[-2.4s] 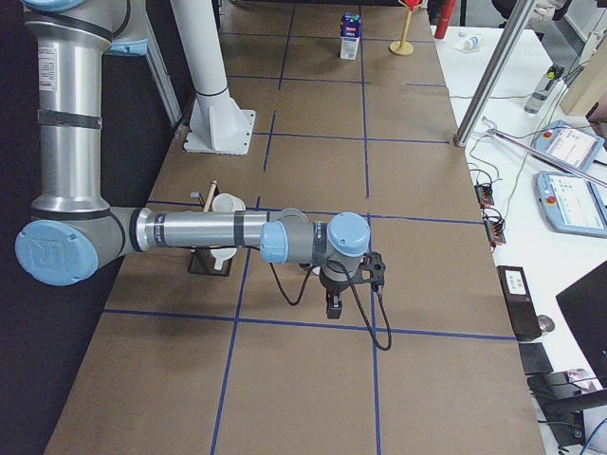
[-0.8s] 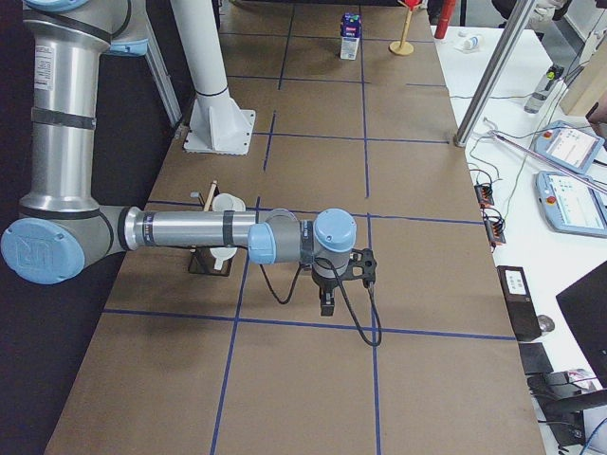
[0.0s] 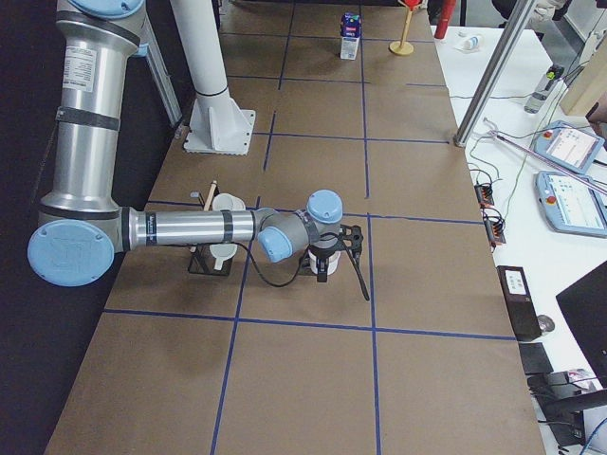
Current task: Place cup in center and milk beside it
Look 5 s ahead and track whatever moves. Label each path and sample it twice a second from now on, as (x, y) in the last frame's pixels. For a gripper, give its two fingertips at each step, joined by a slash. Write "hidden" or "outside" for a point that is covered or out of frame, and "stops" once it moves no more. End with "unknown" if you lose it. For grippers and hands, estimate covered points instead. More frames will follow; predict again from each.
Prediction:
white mug with dark handle: (322, 262) (329, 243) (335, 224) (341, 190) (347, 151) (352, 133) (352, 135) stops
robot's left gripper: outside/(345, 0) outside/(345, 0) outside outside outside outside outside (359, 1)/(358, 7) (353, 14)/(352, 21) (352, 18)/(350, 25) (350, 21)/(349, 29)
robot's right gripper: (323, 250)/(322, 277) (321, 257)/(321, 277) (334, 241)/(335, 243) (343, 162)/(342, 163) (346, 135)/(345, 137) (351, 134)/(350, 135) (352, 136)/(351, 139) (364, 122)/(359, 136) (367, 128)/(361, 147) stops

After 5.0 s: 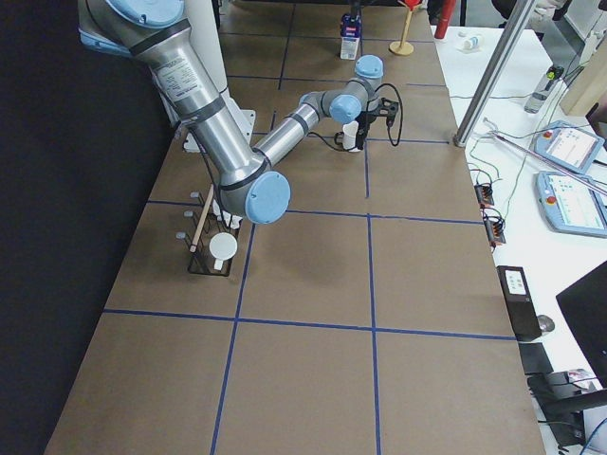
blue and white milk carton: (350, 36) (350, 36) (351, 61) (352, 89) hidden hidden hidden hidden (356, 112) stops
robot's left gripper: (350, 21)/(349, 29) (349, 27)/(348, 32) (362, 36)/(362, 39) (351, 77)/(351, 81) (354, 97)/(354, 102) (355, 101)/(355, 106) (359, 87)/(359, 98) (363, 45)/(363, 52) (367, 13)/(363, 20) outside outside
robot's right gripper: (366, 130)/(360, 148) (366, 129)/(360, 148) (366, 149)/(360, 171) (364, 165)/(359, 187) (364, 166)/(358, 189) (364, 167)/(358, 189) (364, 168)/(358, 191) (362, 184)/(358, 207) (369, 208)/(367, 233) (371, 253)/(375, 285) (364, 280)/(370, 315)

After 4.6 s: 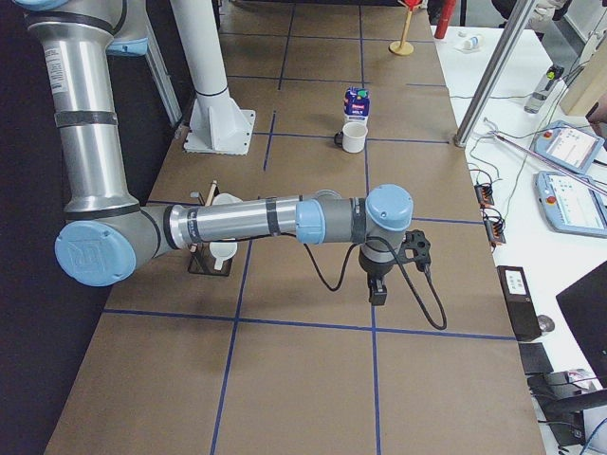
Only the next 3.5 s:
robot's right gripper: (369, 264)/(374, 296) (363, 282)/(369, 317) (363, 283)/(369, 319) (361, 283)/(368, 317) (361, 280)/(369, 314) (351, 283)/(359, 316) (343, 291)/(350, 324) (342, 293)/(348, 326)

